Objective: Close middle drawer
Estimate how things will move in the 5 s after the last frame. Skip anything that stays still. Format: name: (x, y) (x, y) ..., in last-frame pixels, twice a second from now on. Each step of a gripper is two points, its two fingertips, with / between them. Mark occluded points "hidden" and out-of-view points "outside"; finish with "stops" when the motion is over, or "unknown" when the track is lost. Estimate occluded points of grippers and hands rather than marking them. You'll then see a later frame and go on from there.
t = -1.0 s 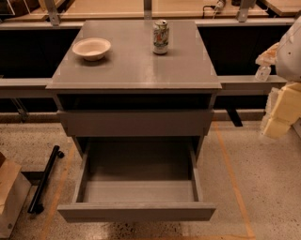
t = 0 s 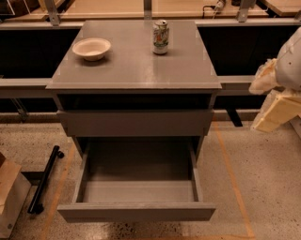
robot gripper: (251, 90)/(254, 128) (249, 119)/(250, 132) (247, 133)/(247, 141) (243, 145)/(242, 152) (235, 160)/(235, 167) (226, 177)/(225, 184) (217, 194)/(216, 200) (214, 201)/(213, 206) (211, 207)/(209, 213) (209, 212)/(207, 218) (205, 210)/(204, 215)

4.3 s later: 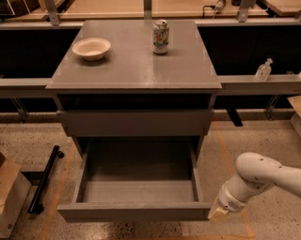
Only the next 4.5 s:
gray drawer: (137, 179) (137, 175) (137, 172) (137, 167) (138, 159) (138, 151) (138, 149) (138, 147) (138, 140) (138, 139)
robot gripper: (210, 213)/(208, 218) (206, 211)/(205, 216) (203, 209)/(202, 214) (200, 204)/(199, 209) (198, 194)/(196, 199) (195, 185)/(194, 189) (194, 181)/(193, 186) (190, 173)/(189, 177) (188, 170)/(187, 174) (187, 170)/(186, 174)

